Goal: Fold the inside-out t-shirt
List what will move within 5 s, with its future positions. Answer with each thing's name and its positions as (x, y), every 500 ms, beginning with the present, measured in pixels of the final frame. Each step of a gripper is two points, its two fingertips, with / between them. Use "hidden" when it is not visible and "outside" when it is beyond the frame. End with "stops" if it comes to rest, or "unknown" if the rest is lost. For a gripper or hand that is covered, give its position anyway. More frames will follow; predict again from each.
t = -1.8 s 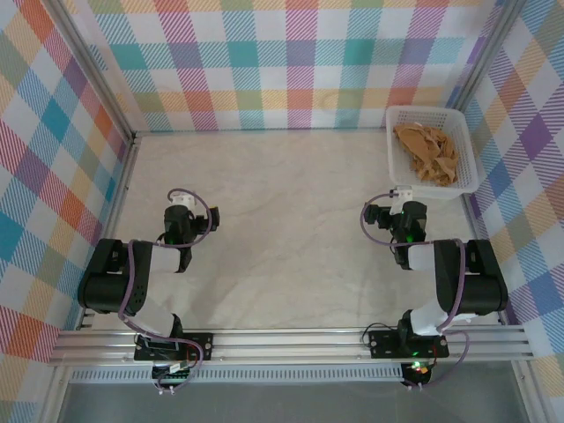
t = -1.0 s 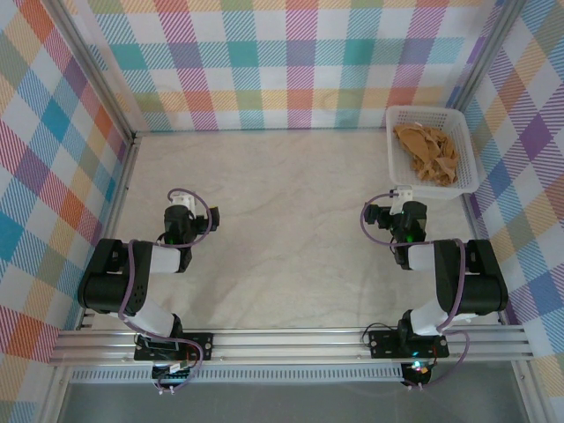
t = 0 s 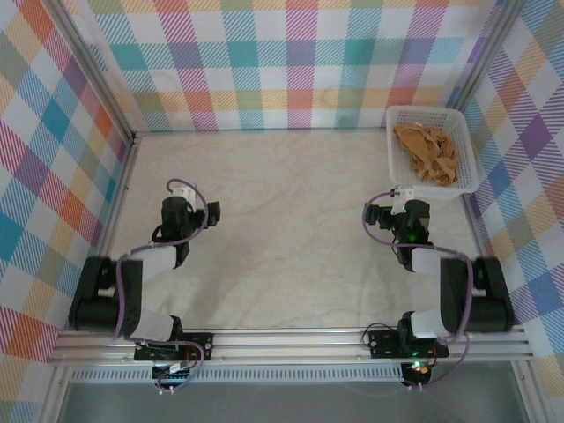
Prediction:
brown t-shirt: (430, 153) (430, 153) (430, 153) (430, 154) (429, 155) (428, 157) (416, 155) (377, 153) (325, 164) (295, 216) (295, 216)
robot's left gripper: (184, 203)/(213, 203) (202, 197)/(230, 202) (178, 195)/(207, 184) (165, 209)/(195, 194) (166, 206)/(195, 190) (166, 220)/(190, 203) (185, 223)/(208, 208) (196, 219)/(216, 204) (194, 217)/(215, 204) (208, 222)/(227, 211) (233, 220)/(245, 213)
robot's right gripper: (371, 202)/(400, 201) (392, 141)/(417, 158) (402, 132)/(411, 157) (423, 140)/(423, 159) (416, 153)/(416, 153) (399, 146)/(399, 146) (409, 128)/(409, 129) (397, 55)/(397, 55) (290, 107)/(291, 107) (292, 175)/(312, 179) (327, 233)/(345, 239)

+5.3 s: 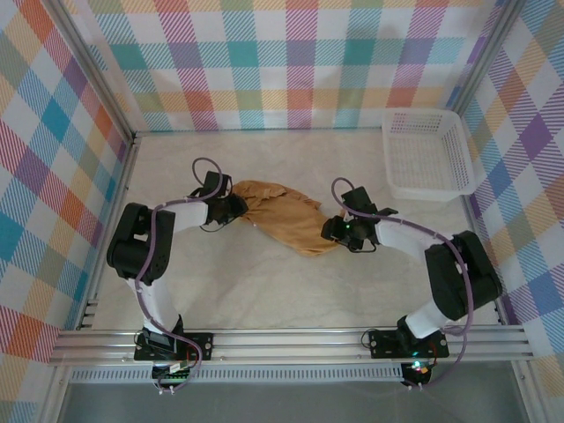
brown t-shirt: (295, 216) (282, 211) (279, 190) (284, 201) (284, 198) (284, 197) (286, 190) (251, 188) (266, 207) (264, 209) (261, 229)
robot's left gripper: (239, 212)/(244, 209) (230, 198)/(230, 198) (191, 169)/(191, 169) (216, 157)/(234, 152) (223, 232)/(240, 225) (242, 230)/(245, 228) (205, 166)/(206, 166) (156, 139)/(156, 139) (213, 121)/(219, 118) (211, 175)/(233, 163) (215, 201)/(236, 188)
robot's right gripper: (325, 234)/(338, 240) (332, 217)/(332, 217) (353, 169)/(353, 169) (341, 153)/(354, 161) (332, 210)/(346, 217) (337, 211)/(340, 212) (348, 176)/(349, 176) (360, 153)/(360, 153) (341, 162)/(348, 166) (317, 196)/(328, 200) (305, 235)/(314, 238)

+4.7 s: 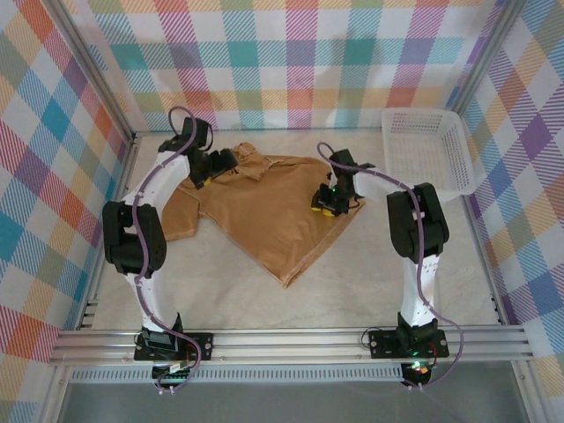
brown t-shirt: (261, 207) (261, 243) (261, 242) (261, 241) (261, 241) (282, 225) (290, 220) (292, 219) (271, 237) (257, 249) (257, 249)
robot's left gripper: (209, 180)/(231, 167) (222, 196)/(242, 185) (210, 192)/(232, 178) (193, 212)/(214, 195) (195, 211)/(215, 195) (193, 219)/(214, 204) (205, 208)/(225, 193) (265, 204)/(283, 192) (211, 237)/(231, 222) (208, 207)/(229, 193) (207, 203)/(226, 190)
robot's right gripper: (314, 208)/(323, 212) (295, 272)/(305, 273) (267, 212)/(281, 212) (257, 204)/(264, 203) (268, 192)/(268, 192) (362, 153)/(363, 154) (322, 169)/(335, 173) (328, 201)/(339, 205) (297, 222)/(311, 225) (313, 184)/(326, 185) (320, 185)/(320, 185)

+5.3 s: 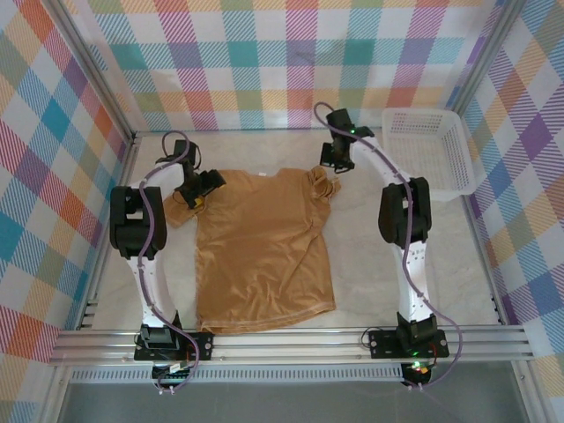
brown t-shirt: (257, 249) (257, 249) (258, 247) (259, 245) (260, 244) (264, 229) (270, 205) (274, 191) stops
robot's left gripper: (201, 201)/(220, 187) (201, 201)/(219, 187) (199, 201)/(216, 186) (195, 204)/(213, 189) (211, 212)/(234, 201) (225, 181)/(246, 171) (220, 182)/(243, 173) (223, 227)/(247, 219) (219, 233)/(244, 225) (218, 233)/(243, 224) (236, 229)/(260, 228)
robot's right gripper: (333, 163)/(333, 163) (315, 184)/(327, 186) (321, 182)/(321, 182) (351, 134)/(360, 137) (306, 205)/(322, 208) (319, 172)/(333, 178) (327, 177)/(342, 182) (333, 237)/(345, 241) (331, 240)/(344, 244) (340, 241)/(340, 241) (333, 221)/(333, 221)

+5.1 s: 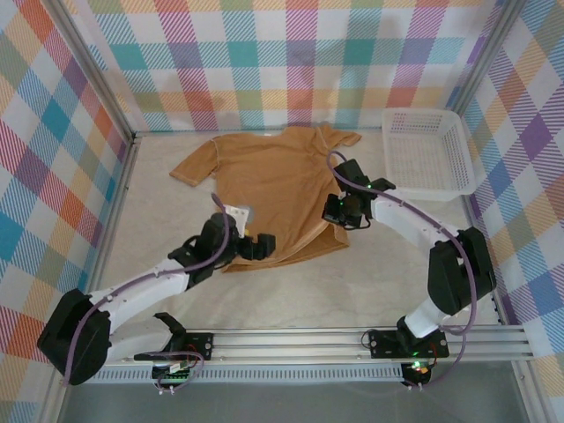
brown t-shirt: (274, 191) (274, 191) (275, 191) (275, 190) (275, 186) (275, 182) (274, 179) (274, 179) (275, 191) (277, 202) (279, 212)
robot's left gripper: (247, 231)/(272, 237) (286, 237)/(308, 254) (275, 226)/(291, 235) (256, 224)/(257, 224) (247, 216)/(247, 216) (287, 210)/(287, 210) (294, 195)/(295, 195) (291, 186)/(291, 186) (276, 164)/(276, 163) (237, 168)/(237, 168) (224, 192)/(224, 191)
robot's right gripper: (329, 218)/(329, 219) (327, 214)/(327, 214) (341, 203)/(341, 203) (346, 200)/(347, 200) (344, 193)/(344, 193) (347, 189)/(347, 189) (317, 217)/(317, 217) (265, 180)/(281, 192) (249, 188)/(262, 194) (277, 198)/(277, 198) (283, 172)/(283, 172)

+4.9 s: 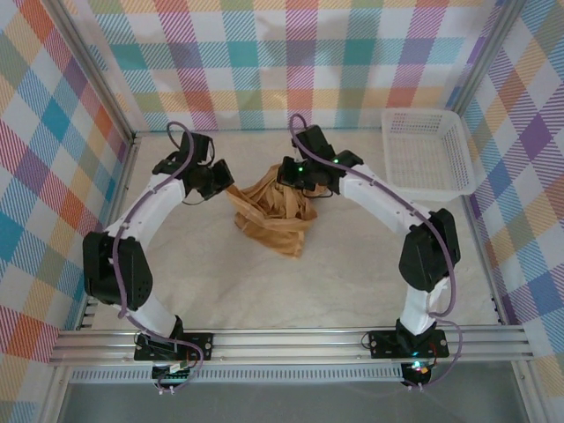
brown t-shirt: (279, 211) (279, 219) (279, 227) (290, 208) (304, 181) (289, 202) (287, 215) (285, 216) (280, 218) (274, 219) (275, 219)
robot's left gripper: (229, 182)/(229, 182) (211, 220)/(211, 219) (230, 203)/(248, 192) (278, 228)/(286, 224) (241, 144)/(241, 143) (240, 212)/(241, 212) (242, 218)/(242, 218) (237, 212)/(237, 211) (220, 167)/(220, 167) (223, 227)/(232, 221) (253, 218)/(270, 216)
robot's right gripper: (281, 177)/(281, 177) (296, 151)/(296, 151) (304, 194)/(304, 194) (316, 217)/(316, 217) (363, 194)/(363, 194) (340, 227)/(350, 233) (289, 211)/(305, 213) (282, 218)/(282, 218) (300, 141)/(300, 141) (303, 237)/(315, 237) (315, 217)/(325, 220)

